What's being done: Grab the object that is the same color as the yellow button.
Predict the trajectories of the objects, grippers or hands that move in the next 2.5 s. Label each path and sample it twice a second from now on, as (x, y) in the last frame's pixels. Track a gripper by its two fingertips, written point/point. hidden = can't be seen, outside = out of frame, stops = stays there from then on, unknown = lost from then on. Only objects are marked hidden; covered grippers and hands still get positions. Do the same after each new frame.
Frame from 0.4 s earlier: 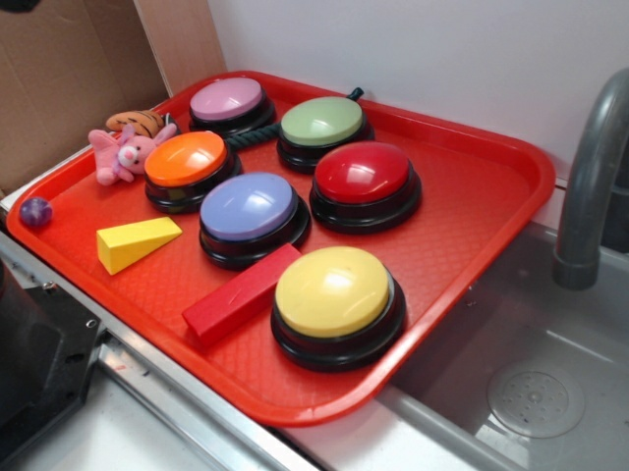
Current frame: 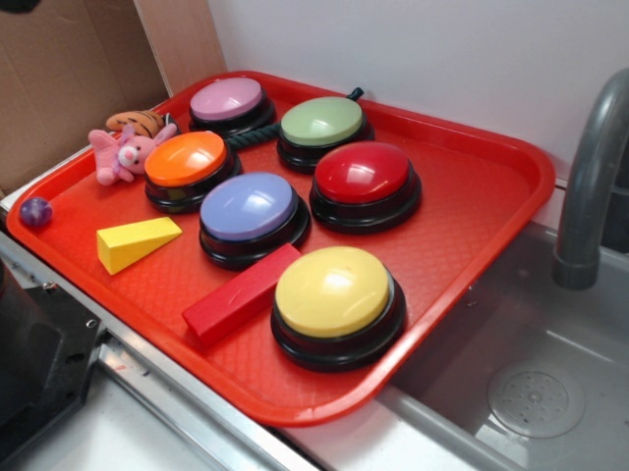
yellow wedge block: (134, 242) (134, 242) (134, 242) (128, 242) (118, 242) (110, 242)
robot's right gripper: outside/(30, 17) (67, 79)/(110, 104) (110, 176)/(147, 205) (120, 239)/(158, 268) (122, 251)/(154, 275) (112, 234)/(142, 252)

